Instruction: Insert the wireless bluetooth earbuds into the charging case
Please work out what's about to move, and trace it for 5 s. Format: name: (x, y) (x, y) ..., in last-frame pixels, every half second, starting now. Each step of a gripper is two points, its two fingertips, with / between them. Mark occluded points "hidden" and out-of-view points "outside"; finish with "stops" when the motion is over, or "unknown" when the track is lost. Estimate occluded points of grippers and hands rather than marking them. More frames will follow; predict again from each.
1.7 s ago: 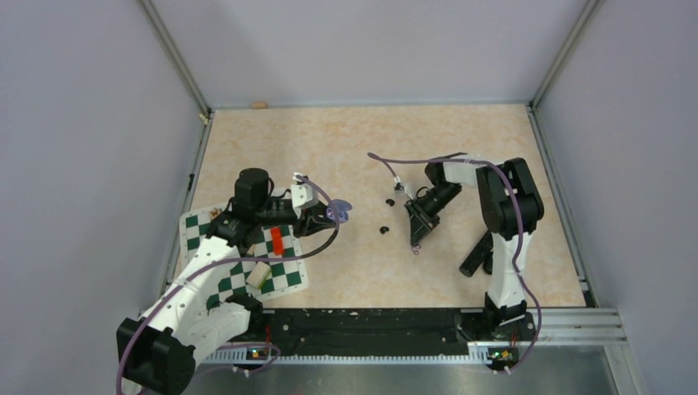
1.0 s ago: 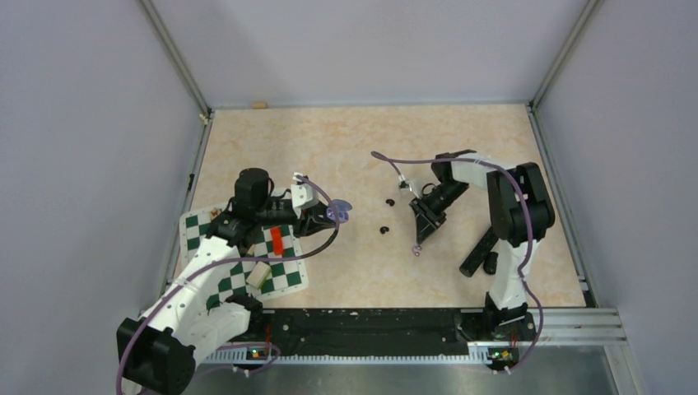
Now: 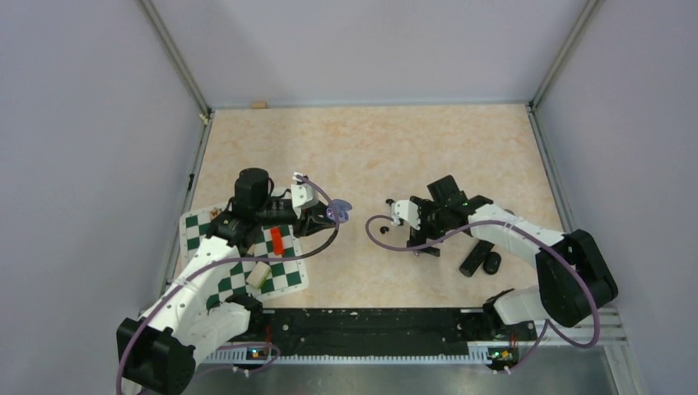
robot's right gripper: (418, 250)/(420, 221) (420, 258)/(419, 228) (417, 253)/(416, 222) (412, 244)/(415, 214) (407, 236)/(414, 207) (420, 204)/(423, 197) (422, 228)/(423, 226) (419, 234)/(421, 232) (418, 235)/(420, 233) stops

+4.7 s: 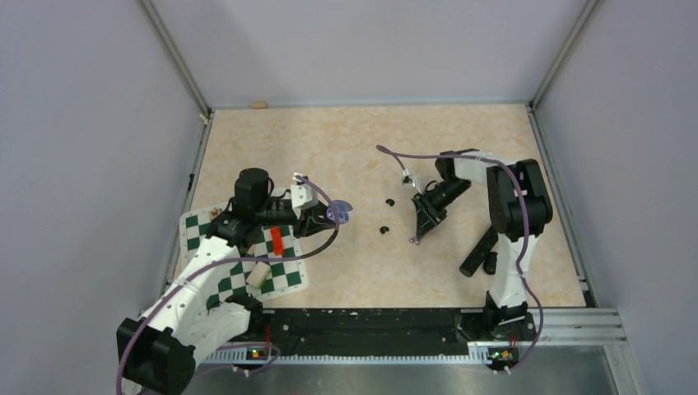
purple charging case: (339, 211) (339, 211) (339, 211) (340, 211) (340, 212) (342, 199) (353, 212) (355, 214) (345, 209) (339, 205) (335, 202)
purple earbud: (414, 240) (416, 241) (416, 247) (409, 218) (403, 188) (395, 180) (386, 221) (391, 247) stops
robot's left gripper: (335, 214)/(337, 224) (335, 214)/(337, 224) (335, 214)/(337, 224) (336, 215)/(337, 224) (336, 215)/(337, 224) (337, 201)/(337, 211) (348, 216)/(347, 226) (350, 217)/(350, 227) (340, 214)/(340, 224) (334, 206)/(335, 216) (331, 204)/(332, 214)
robot's right gripper: (417, 238)/(419, 236) (416, 242)/(417, 240) (416, 245)/(416, 244) (418, 221)/(418, 221) (405, 187)/(406, 187) (397, 179)/(397, 177) (385, 203)/(385, 201) (388, 211)/(388, 208) (397, 231)/(399, 208) (387, 235)/(393, 215) (386, 243)/(393, 224)

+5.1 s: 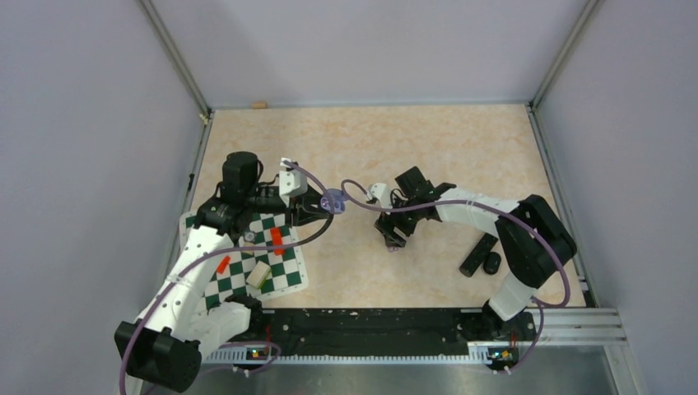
purple charging case: (334, 201) (334, 201) (334, 202) (334, 202) (334, 202) (334, 202) (334, 202) (337, 200) (344, 197) (347, 199) (349, 202)
purple earbud: (393, 248) (398, 248) (399, 248) (399, 248) (401, 249) (404, 252) (404, 254) (402, 233) (400, 180) (384, 184) (363, 203)
robot's left gripper: (331, 203)/(332, 214) (331, 205)/(332, 215) (332, 203)/(332, 213) (331, 203)/(332, 213) (331, 203)/(332, 214) (331, 204)/(332, 214) (331, 204)/(332, 215) (333, 204)/(334, 214) (341, 201)/(342, 211) (343, 203)/(344, 212) (346, 206)/(347, 215)
robot's right gripper: (387, 244)/(395, 225) (401, 240)/(409, 222) (409, 240)/(415, 226) (392, 239)/(393, 235) (399, 246)/(400, 244) (404, 248)/(405, 247) (406, 253)/(406, 253) (403, 232)/(403, 232) (404, 172)/(404, 171) (380, 186)/(380, 186) (365, 200)/(365, 200)

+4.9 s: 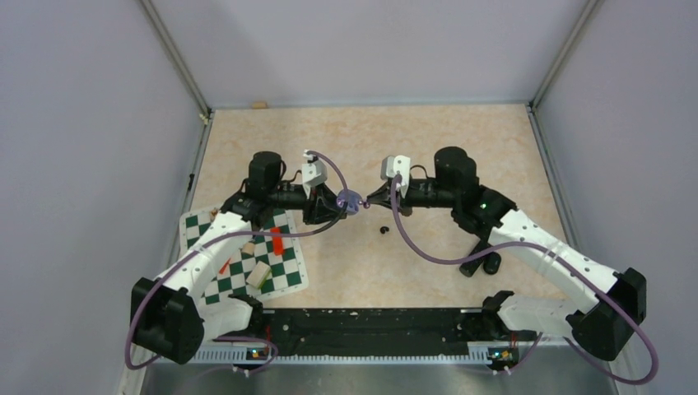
purple charging case: (349, 202) (349, 205) (349, 207) (349, 208) (348, 208) (349, 208) (349, 217) (348, 221) (347, 221) (345, 199) (328, 161)
purple earbud: (364, 203) (358, 207) (356, 209) (354, 212) (352, 213) (352, 214) (352, 222) hidden hidden hidden hidden
robot's left gripper: (346, 206)/(347, 215) (346, 210)/(347, 219) (346, 212)/(347, 220) (346, 213)/(347, 221) (346, 213)/(347, 221) (346, 212)/(347, 221) (347, 220)/(346, 229) (347, 224)/(346, 233) (346, 223)/(346, 232) (340, 199)/(344, 205) (323, 167)/(328, 169)
robot's right gripper: (366, 199)/(366, 198) (360, 203)/(360, 203) (357, 207)/(357, 207) (355, 209)/(355, 208) (354, 214)/(355, 207) (365, 203)/(368, 187) (369, 194)/(377, 176) (361, 212)/(364, 192) (369, 240)/(363, 215) (391, 170)/(414, 146) (439, 144)/(470, 127)

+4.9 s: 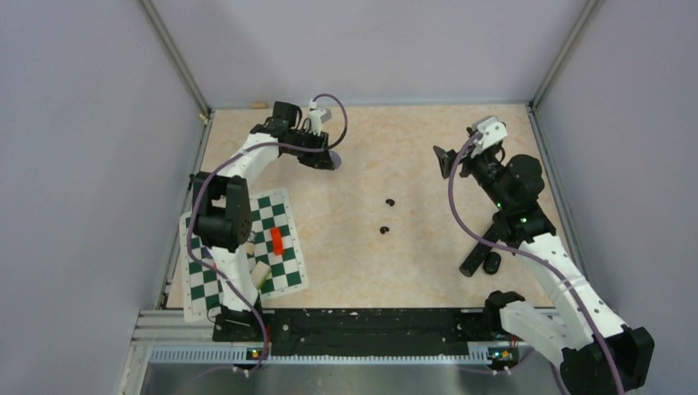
purple charging case: (332, 159) (304, 170) (305, 177) stops
robot's left gripper: (328, 166)/(333, 168) (301, 178)/(307, 177) (301, 183)/(308, 182) (289, 188)/(309, 185) (282, 172)/(302, 177) (288, 181)/(307, 186) stops
robot's right gripper: (436, 145)/(466, 128) (440, 147)/(471, 128) (461, 180)/(492, 155) (477, 191)/(509, 163) (491, 260)/(504, 229) (491, 281)/(501, 250) (489, 278)/(502, 251) (485, 272)/(496, 250) (486, 271)/(495, 252) (492, 259)/(501, 240) (487, 236)/(497, 216)

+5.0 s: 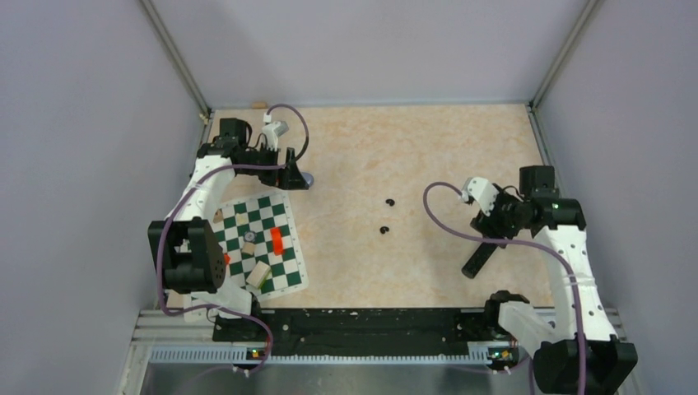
black charging case: hidden hidden (422, 197) (417, 204) (410, 208) (411, 208) (409, 208) (407, 203) (405, 169) (396, 147) (388, 153)
robot's left gripper: (290, 181)/(307, 186) (289, 181)/(307, 187) (288, 183)/(307, 188) (288, 186)/(307, 191) (288, 185)/(307, 190) (289, 186)/(307, 192) (289, 188)/(307, 193) (288, 187)/(306, 193) (270, 128)/(294, 142) (316, 133)/(332, 142) (356, 149)/(368, 158)
robot's right gripper: (486, 235)/(496, 215) (431, 197)/(443, 182) (419, 201)/(432, 189) (415, 212)/(430, 199) (412, 219)/(421, 204) (420, 211)/(419, 188) (417, 210)/(413, 191) (414, 213)/(411, 203) (412, 177)/(414, 165) (400, 157)/(406, 144) (390, 162)/(396, 149)

